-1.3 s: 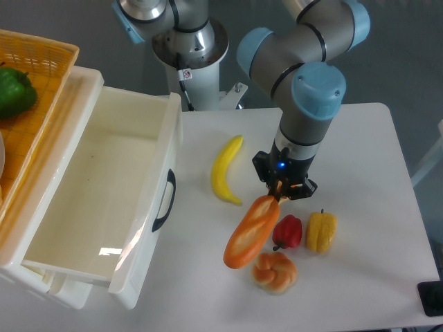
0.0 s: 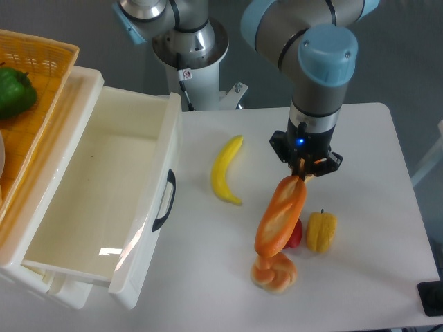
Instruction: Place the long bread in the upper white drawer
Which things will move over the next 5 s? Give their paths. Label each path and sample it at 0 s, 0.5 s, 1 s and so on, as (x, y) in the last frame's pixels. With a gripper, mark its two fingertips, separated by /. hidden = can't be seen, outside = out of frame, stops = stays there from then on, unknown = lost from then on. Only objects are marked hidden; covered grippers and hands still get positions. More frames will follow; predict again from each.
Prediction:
long bread loaf: (287, 200) (277, 183) (231, 173) (191, 163) (154, 155) (123, 162) (124, 163) (133, 160) stops
gripper: (299, 176)/(299, 176) (298, 160)/(298, 160) (239, 149)/(239, 149) (208, 131)/(208, 131) (160, 128)/(160, 128) (134, 132)/(134, 132) (141, 144)/(116, 134) (139, 145)/(111, 134) (141, 142)/(113, 130) (168, 118)/(126, 99) (178, 103)/(138, 82)

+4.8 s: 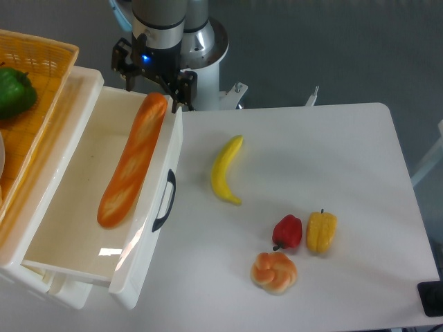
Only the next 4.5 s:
gripper: (174, 109)/(133, 90) (184, 96)/(148, 72) (180, 91)/(148, 61) (174, 89)/(143, 59) (169, 91)/(138, 60) (164, 94)/(134, 63) (164, 97)/(133, 66) (159, 107)/(128, 75) (166, 101)/(133, 70) (209, 103)/(172, 77)

